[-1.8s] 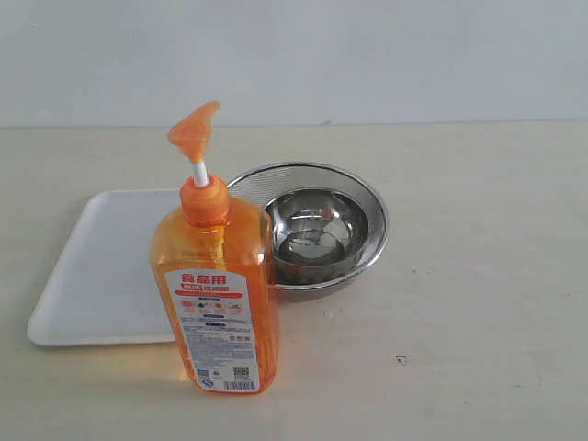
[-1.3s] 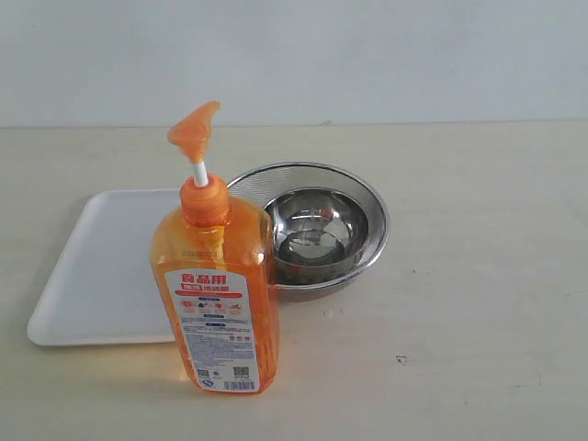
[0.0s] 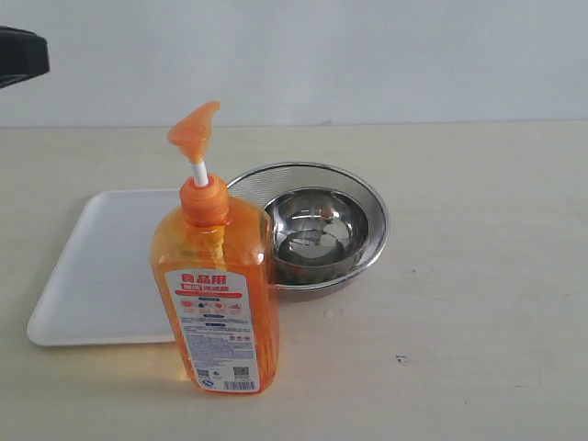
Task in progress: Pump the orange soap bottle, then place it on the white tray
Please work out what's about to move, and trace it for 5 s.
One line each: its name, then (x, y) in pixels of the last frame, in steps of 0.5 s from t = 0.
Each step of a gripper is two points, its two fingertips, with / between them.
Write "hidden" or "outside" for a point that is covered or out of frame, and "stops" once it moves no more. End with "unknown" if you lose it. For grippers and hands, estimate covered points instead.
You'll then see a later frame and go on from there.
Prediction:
robot's left gripper: (45, 42)/(49, 44) (79, 132)/(83, 134) (118, 230)/(121, 233) (118, 244)/(121, 247) (123, 244)/(126, 248) (134, 245)/(136, 249) (105, 241)/(108, 244) (80, 209)/(83, 213) (96, 211)/(98, 215) (112, 288)/(113, 292) (68, 328)/(71, 328)

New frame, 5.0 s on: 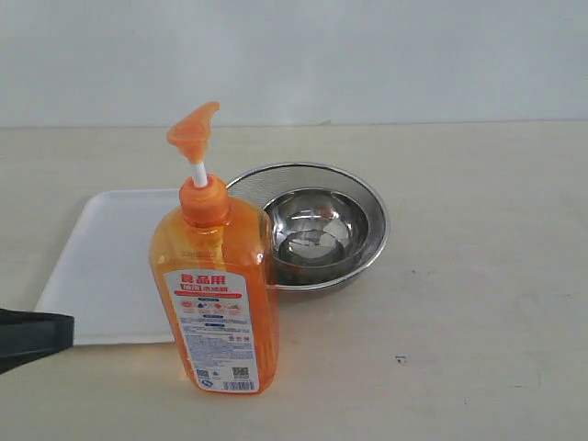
orange soap pump bottle: (217, 278) (217, 278) (217, 278) (217, 278) (217, 278) (217, 278) (217, 278) (217, 278) (217, 278) (225, 283) (237, 290)
robot's left gripper: (68, 328)/(71, 328) outside (18, 196)/(22, 198) (113, 249)/(116, 252) (115, 274)/(140, 308) (77, 240)/(144, 291) (107, 232)/(162, 318) (142, 217)/(189, 299) (175, 233)/(208, 321) (181, 245)/(208, 320) (189, 263)/(206, 343)

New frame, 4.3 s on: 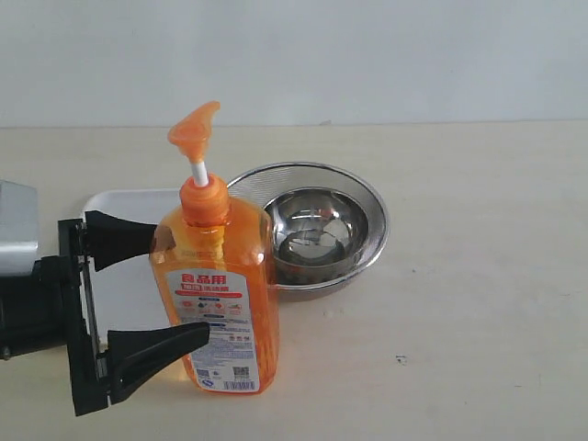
orange soap pump bottle: (217, 278) (236, 290) (238, 290) (238, 290) (238, 290) (239, 290) (243, 287) (248, 284) (251, 290) (252, 294) (252, 294)
robot's left gripper: (179, 236)/(210, 327) (189, 267)/(204, 322) (180, 235)/(206, 318) (176, 227)/(205, 305) (174, 227)/(205, 298) (180, 234)/(207, 312) (199, 232)/(225, 322) (226, 229)/(247, 304) (237, 249)/(247, 330) (239, 259)/(246, 341) (251, 253)/(262, 335)

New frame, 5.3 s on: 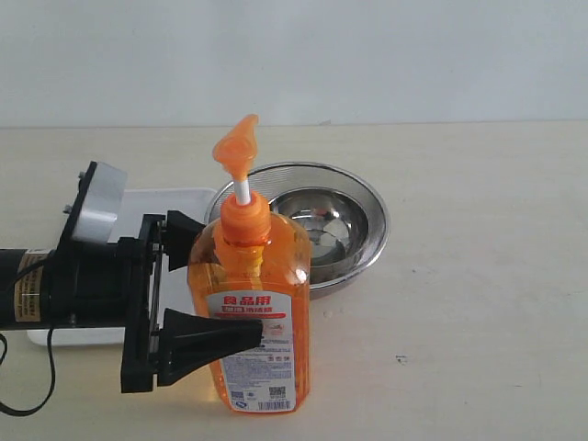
orange soap pump bottle: (253, 295) (253, 295) (253, 295) (256, 294) (259, 292) (260, 277) (345, 193) (397, 163) (435, 152) (474, 140) (471, 144)
robot's left gripper: (250, 248)/(263, 329) (251, 244)/(266, 322) (273, 252)/(292, 335) (279, 260)/(297, 316) (279, 258)/(297, 313) (272, 238)/(293, 291) (371, 170)/(396, 232) (508, 40)/(560, 88) (501, 52)/(572, 70) (467, 102)/(532, 112) (452, 114)/(516, 126)

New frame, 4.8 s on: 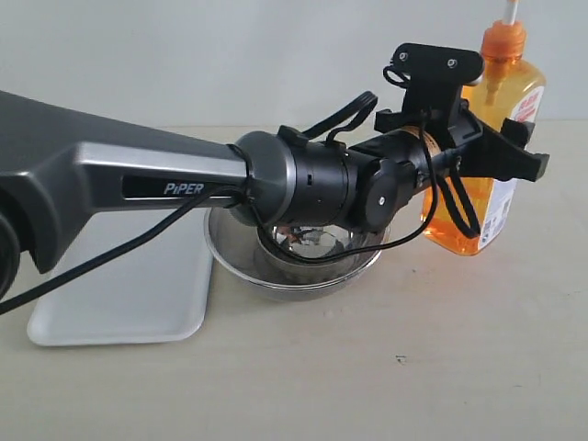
orange soap pump bottle: (483, 141) (452, 149) (444, 163) (443, 168) (443, 174) (450, 178) stops
robot's left gripper: (468, 111)/(532, 127) (433, 124)/(494, 134) (426, 135)/(487, 146) (420, 146)/(485, 160) (435, 116)/(523, 135) (447, 91)/(540, 119) (388, 89)/(482, 120) (205, 139)/(297, 173) (77, 195)/(161, 235) (63, 216)/(143, 258) (62, 225)/(142, 268)

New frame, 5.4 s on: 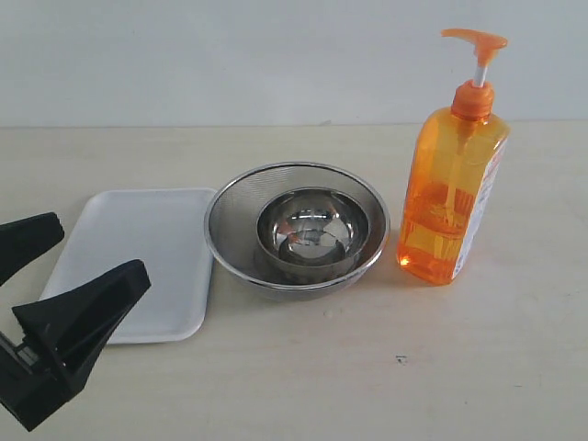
robot's left gripper: (62, 225)/(142, 268) (62, 226)/(142, 267) (67, 239)/(145, 283) stops
robot's right gripper: outside outside outside outside outside outside outside outside (523, 119)/(523, 119) (558, 151)/(558, 151) (450, 204)/(522, 188)

